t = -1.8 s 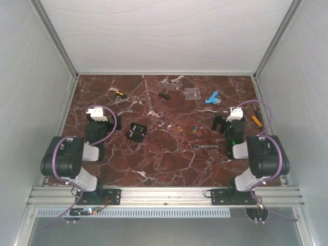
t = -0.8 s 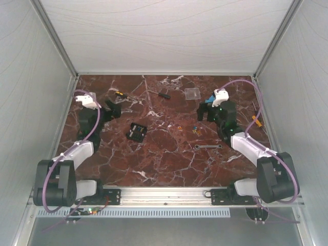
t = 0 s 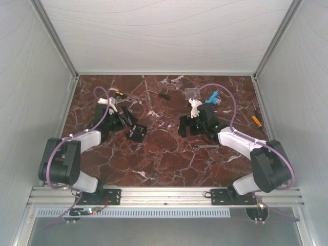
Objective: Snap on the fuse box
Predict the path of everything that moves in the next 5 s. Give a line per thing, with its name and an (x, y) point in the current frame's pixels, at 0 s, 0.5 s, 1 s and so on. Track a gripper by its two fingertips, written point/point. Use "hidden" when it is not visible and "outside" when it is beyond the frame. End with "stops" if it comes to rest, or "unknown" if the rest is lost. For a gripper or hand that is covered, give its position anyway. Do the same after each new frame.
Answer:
black fuse box base: (137, 132) (144, 136) (155, 143) stops
left gripper: (137, 122)/(128, 129) (148, 130)/(140, 136) (150, 137)/(146, 146) (151, 137)/(145, 144) (152, 137)/(145, 143) (152, 136)/(145, 142) (153, 134)/(144, 141) stops
right gripper: (180, 134)/(184, 137) (176, 135)/(180, 138) (176, 130)/(179, 134) (176, 128)/(179, 133) (175, 127)/(179, 133) (176, 127)/(179, 133) (177, 127)/(180, 133) (176, 128)/(179, 133) (176, 128)/(178, 132) (177, 128)/(179, 132) (173, 130)/(175, 132)

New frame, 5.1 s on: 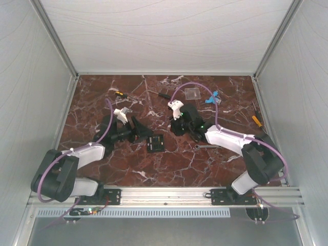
small orange blade fuse: hidden (160, 134) hidden hidden (158, 135) (155, 128) (154, 127) (153, 127) (153, 127) (161, 126) (164, 131)
left gripper: (154, 132)/(146, 138) (158, 134)/(153, 138) (158, 134)/(155, 137) (158, 134)/(156, 136) (156, 133)/(155, 135) (153, 127)/(153, 129) (153, 127)/(152, 129) (153, 127)/(152, 129) (153, 127)/(152, 129) (149, 133)/(146, 136) (150, 135)/(146, 140)
right gripper: (172, 130)/(173, 132) (161, 134)/(163, 136) (159, 134)/(161, 137) (159, 134)/(161, 137) (158, 132)/(159, 134) (157, 126)/(158, 128) (156, 125)/(156, 127) (155, 126)/(155, 128) (154, 126)/(155, 128) (162, 125)/(162, 127) (164, 130)/(165, 132)

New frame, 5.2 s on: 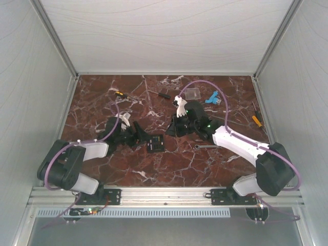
black fuse box base: (155, 143) (160, 145) (160, 147) (161, 148) stops
left gripper: (150, 136)/(146, 142) (157, 140)/(152, 148) (159, 141)/(154, 147) (157, 144)/(153, 151) (158, 145)/(154, 152) (153, 140)/(145, 147) (149, 138)/(139, 145) stops
right gripper: (166, 132)/(167, 134) (164, 135)/(166, 137) (163, 135)/(165, 136) (162, 137)/(164, 138) (161, 139)/(163, 140) (160, 141)/(162, 141) stops

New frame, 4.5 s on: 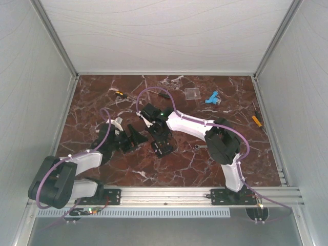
left gripper: (148, 139)/(139, 146) (148, 139)/(139, 146) (148, 139)/(139, 146) (148, 140)/(140, 146) (149, 140)/(140, 146) (151, 142)/(143, 148) (153, 143)/(147, 147) (154, 143)/(150, 147) (154, 143)/(151, 147) stops

